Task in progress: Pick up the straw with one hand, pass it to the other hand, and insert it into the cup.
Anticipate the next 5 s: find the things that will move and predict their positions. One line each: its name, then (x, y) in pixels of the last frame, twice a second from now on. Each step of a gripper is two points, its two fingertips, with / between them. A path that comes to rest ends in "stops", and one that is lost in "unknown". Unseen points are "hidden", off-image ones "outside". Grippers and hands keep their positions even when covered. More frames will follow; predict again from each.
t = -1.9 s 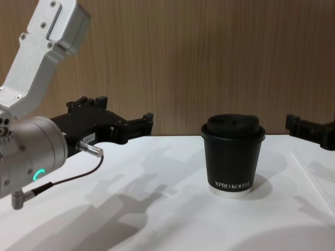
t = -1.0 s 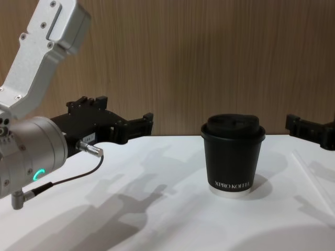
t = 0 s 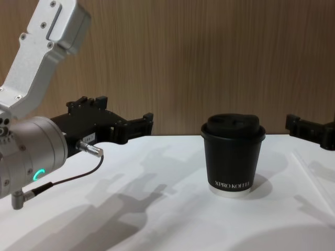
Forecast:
right gripper: (289, 122)/(334, 118) (302, 128)/(334, 125) (312, 141)/(334, 137) (316, 159)/(334, 155) (313, 172)/(334, 168) (309, 186)/(334, 181) (308, 188)/(334, 183) (307, 187)/(334, 182) (303, 185)/(334, 181) (299, 185)/(334, 181) (297, 186)/(334, 181)

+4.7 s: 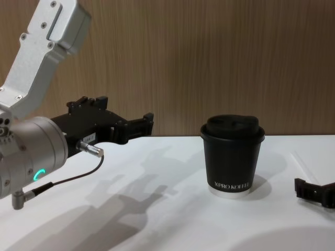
white straw: (316, 183) (316, 183) (316, 183) (313, 181) (307, 177) (307, 173) (312, 123) (317, 74) (322, 24) (326, 3) hidden
right gripper: (298, 186)/(334, 181) (297, 186)/(334, 182) (301, 186)/(332, 182) (309, 185)/(327, 183) (317, 185)/(322, 184) (318, 181)/(322, 180) outside outside outside outside (317, 0)/(322, 0)

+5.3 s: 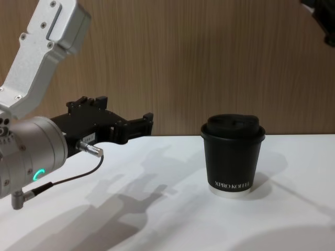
left gripper: (150, 121)/(104, 103) (152, 119)/(106, 102) (154, 118)/(108, 100) (175, 81)/(129, 75) (196, 45)/(149, 50) (217, 0)/(171, 7) outside outside outside outside outside
right gripper: (304, 0)/(308, 0) (294, 0)/(298, 0) (285, 0)/(289, 0) stops

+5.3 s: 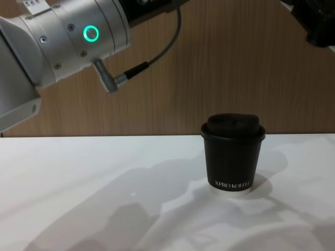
white straw: hidden hidden hidden hidden hidden (263, 18) (258, 20) (247, 26) (231, 37) (229, 44) (225, 42)
right gripper: (283, 0)/(287, 0) (283, 0)/(287, 0) (283, 0)/(287, 0) (283, 0)/(288, 0) (282, 0)/(288, 0) (276, 0)/(293, 0) (265, 0)/(303, 0) (254, 0)/(312, 0) stops

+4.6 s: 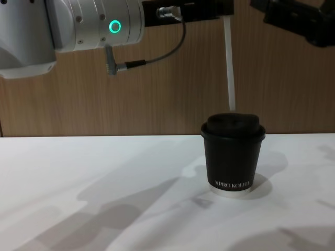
white straw: (228, 45) (224, 42) (220, 38) (219, 43) (218, 47) (218, 51) (219, 55) (220, 56) (221, 58) (219, 61) (217, 63)
left gripper: (230, 7)/(226, 7) (226, 3)/(222, 3) (221, 0)/(217, 0) (221, 2)/(217, 2) (220, 5)/(216, 5) (221, 9)/(217, 9) (222, 14)/(218, 14) (224, 16)/(219, 16) (224, 18)/(220, 18) (222, 21)/(218, 21) (219, 23)/(215, 23)

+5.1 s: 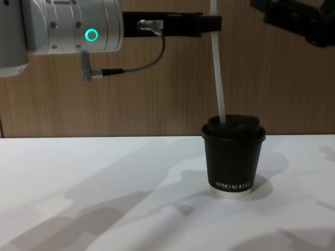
white straw: (217, 63) (215, 62) (216, 55) (217, 52) (215, 55) (215, 60) (215, 69) (211, 90) (209, 102) stops
left gripper: (218, 24)/(214, 24) (215, 22)/(211, 22) (217, 16)/(213, 16) (218, 13)/(214, 13) (217, 16)/(213, 16) (217, 20)/(213, 20) (222, 25)/(210, 24) (231, 27)/(202, 25) (239, 36)/(202, 33) (243, 44)/(206, 39) (244, 44)/(206, 38)

